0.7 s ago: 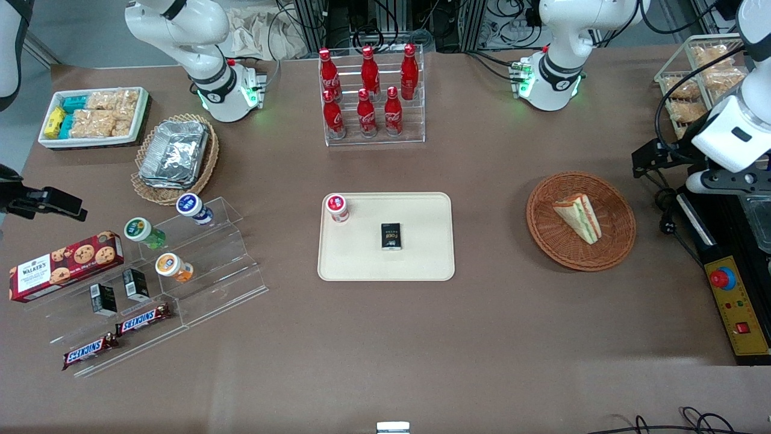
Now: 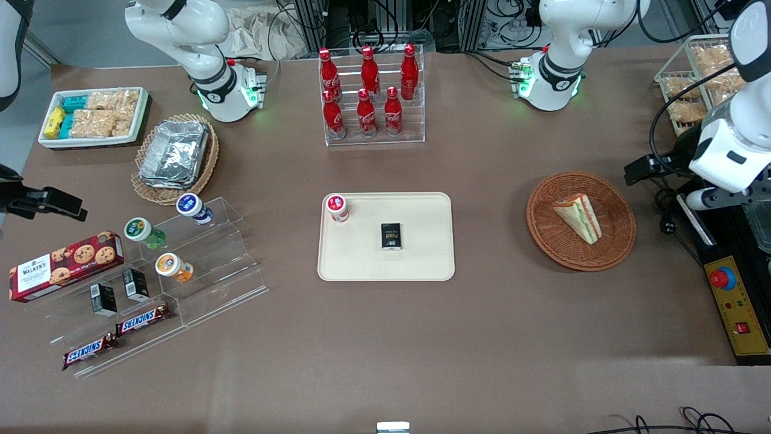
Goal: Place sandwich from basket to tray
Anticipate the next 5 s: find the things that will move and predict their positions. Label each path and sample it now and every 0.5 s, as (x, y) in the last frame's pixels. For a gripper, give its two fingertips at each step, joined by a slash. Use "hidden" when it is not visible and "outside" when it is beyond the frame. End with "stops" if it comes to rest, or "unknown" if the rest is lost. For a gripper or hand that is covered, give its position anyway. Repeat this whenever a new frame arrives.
triangular wrapped sandwich: (579, 217) (579, 217) (579, 217) (579, 217) (579, 217) (579, 217) (579, 217) (573, 217) (537, 216) (501, 216) (468, 219)
right gripper: (625, 168)/(629, 182) (601, 190)/(608, 201) (580, 209)/(589, 217) (572, 209)/(581, 216) (567, 209)/(577, 216) (568, 208)/(581, 216) (570, 207)/(586, 216) (564, 206)/(583, 216) (528, 208)/(548, 214) (492, 210)/(513, 213) (459, 215)/(480, 216)

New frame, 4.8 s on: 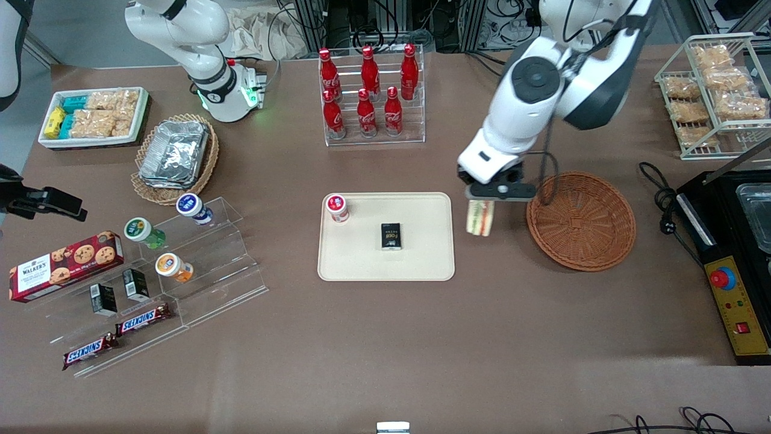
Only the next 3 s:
triangular wrapped sandwich: (479, 216) (452, 224) (424, 233) (432, 242) (442, 252) stops
right gripper: (470, 211)/(492, 212) (443, 220)/(463, 221) (416, 229)/(434, 231) (423, 239)/(441, 241) (433, 252)/(451, 252) (432, 246)/(450, 250) (431, 241)/(449, 248)

